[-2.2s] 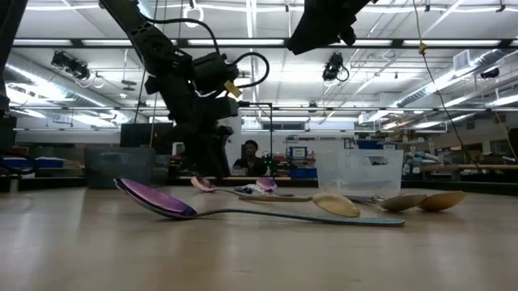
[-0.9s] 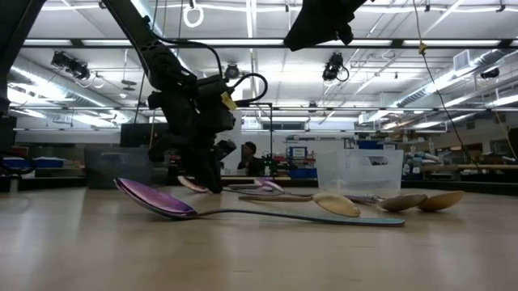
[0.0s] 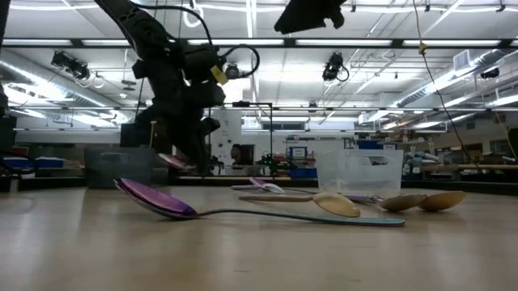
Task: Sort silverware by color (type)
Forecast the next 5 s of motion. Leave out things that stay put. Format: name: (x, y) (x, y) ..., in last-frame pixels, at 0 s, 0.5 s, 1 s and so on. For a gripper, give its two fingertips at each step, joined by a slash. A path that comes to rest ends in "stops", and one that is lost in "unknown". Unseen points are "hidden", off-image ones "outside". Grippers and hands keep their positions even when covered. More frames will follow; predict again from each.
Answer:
iridescent purple metal spoon: (200, 167) (210, 120) (195, 111) (179, 108) (161, 124) (143, 141) (126, 157) hidden hidden hidden hidden
robot's left gripper: (205, 165)/(203, 165) (215, 119)/(215, 119) (203, 98)/(203, 97) (183, 110)/(184, 110) (163, 121)/(164, 120) (140, 145)/(141, 145) (130, 158)/(131, 158) (128, 160)/(129, 160) (120, 165)/(122, 165) (114, 166)/(122, 166) (136, 146)/(144, 146)
robot's right gripper: (276, 29)/(282, 33) (289, 28)/(296, 28) (288, 27)/(295, 28) (287, 29)/(294, 30) (281, 29)/(287, 30) (281, 33)/(287, 35) stops

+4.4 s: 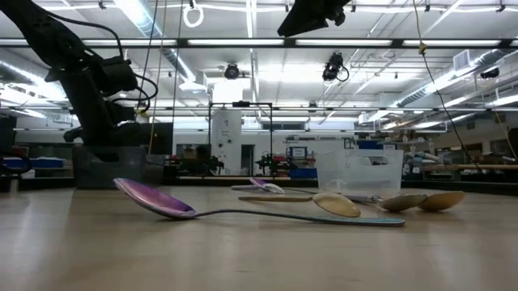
robot's left gripper: (114, 167)/(120, 167) (131, 151)/(140, 151) (165, 126)/(172, 125) (189, 102)/(190, 97) (191, 99)/(189, 91) (207, 129)/(207, 125) (209, 139)/(210, 137) (207, 141)/(207, 140) (190, 154)/(186, 155) (179, 162)/(172, 165) (177, 164)/(169, 168)
robot's right gripper: (280, 34)/(285, 35) (280, 34)/(285, 36) (282, 41)/(287, 43) (298, 56)/(301, 61) (308, 72)/(312, 78) (308, 75)/(312, 82) (339, 135)/(346, 141) (350, 175)/(359, 175) (366, 186)/(381, 184) (353, 207)/(378, 206) (350, 210)/(374, 208)

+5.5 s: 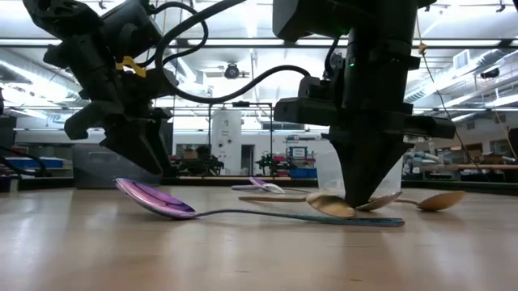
silver metal spoon: (361, 201) (358, 194) (346, 179) (341, 160) (336, 141) (331, 121) (292, 107) (267, 80) (250, 46) (233, 12) (229, 7)
robot's left gripper: (170, 169)/(161, 173) (175, 161)/(165, 165) (175, 161)/(167, 164) (188, 152)/(184, 154) (194, 144)/(190, 146) (208, 120)/(206, 123) (220, 104)/(219, 103) (229, 82)/(227, 75) (237, 39)/(233, 27) (238, 33)/(236, 21) (237, 20)/(236, 19)
robot's right gripper: (362, 212)/(363, 212) (359, 196)/(361, 196) (348, 183)/(349, 183) (339, 171)/(339, 171) (331, 122)/(332, 122) (336, 125)/(336, 125) (308, 123)/(308, 123) (244, 54)/(244, 54) (230, 8)/(230, 8) outside outside

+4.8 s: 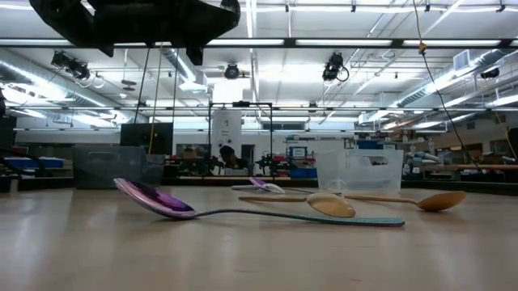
silver metal spoon: (230, 6) (227, 8) (221, 53) (228, 59) (233, 58) (243, 74) (285, 102) (325, 120) (346, 149) (353, 167) (357, 176)
robot's left gripper: (237, 23)/(236, 19) (237, 30)/(237, 29) (225, 92)/(225, 91) (223, 97)/(223, 97) (225, 95)/(225, 95) (226, 95)/(226, 94) (219, 102)/(220, 101) (221, 104)/(218, 102) (214, 115)/(210, 113) stops
robot's right gripper: outside outside (248, 13)/(259, 16) (240, 22)/(252, 28) (232, 18)/(240, 23) (236, 26)/(238, 27) (279, 67)/(280, 66) (309, 95)/(310, 93) (327, 132)/(327, 130) (336, 149)/(336, 147) (338, 155)/(338, 152)

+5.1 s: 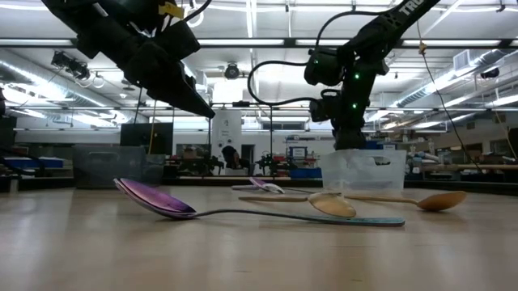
robot's left gripper: (213, 116)/(210, 113) (213, 116)/(210, 114) (213, 117)/(209, 114) (209, 121)/(205, 119) (192, 136)/(187, 133) (188, 140)/(183, 137) (189, 137)/(182, 134) (183, 141)/(175, 139) (159, 150)/(149, 148) (146, 153)/(135, 151) (137, 157)/(125, 155)
robot's right gripper: (338, 155)/(338, 152) (337, 159)/(337, 152) (344, 150)/(344, 144) (338, 127)/(342, 125) (307, 106)/(313, 108) (277, 137)/(285, 138) (265, 154)/(273, 154) (285, 173)/(292, 173) (283, 176)/(289, 176) (330, 179)/(338, 179) (373, 184)/(383, 184)

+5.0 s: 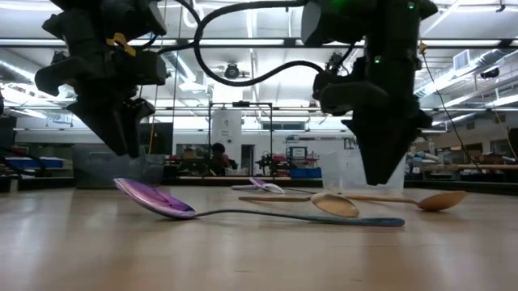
brown wooden spoon: (413, 201) (415, 198) (417, 195) (406, 174) (387, 141) (368, 108) (340, 92) (312, 75) (284, 59) (282, 51) (279, 47)
robot's left gripper: (137, 157)/(125, 155) (129, 159)/(117, 157) (128, 156)/(113, 153) (183, 116)/(167, 114) (220, 106)/(206, 96) (240, 110)/(228, 91) (261, 92)/(258, 64) (265, 93)/(268, 67) (267, 87)/(270, 67) (269, 84)/(269, 81) (270, 81)/(271, 79)
robot's right gripper: (373, 184)/(383, 184) (405, 212)/(413, 209) (409, 210)/(410, 210) (404, 166)/(405, 166) (385, 151)/(385, 151) (386, 116)/(385, 116) (352, 103)/(351, 102) (316, 76)/(315, 75) (292, 57)/(291, 56) (286, 54)/(284, 52) (279, 54)/(266, 33)

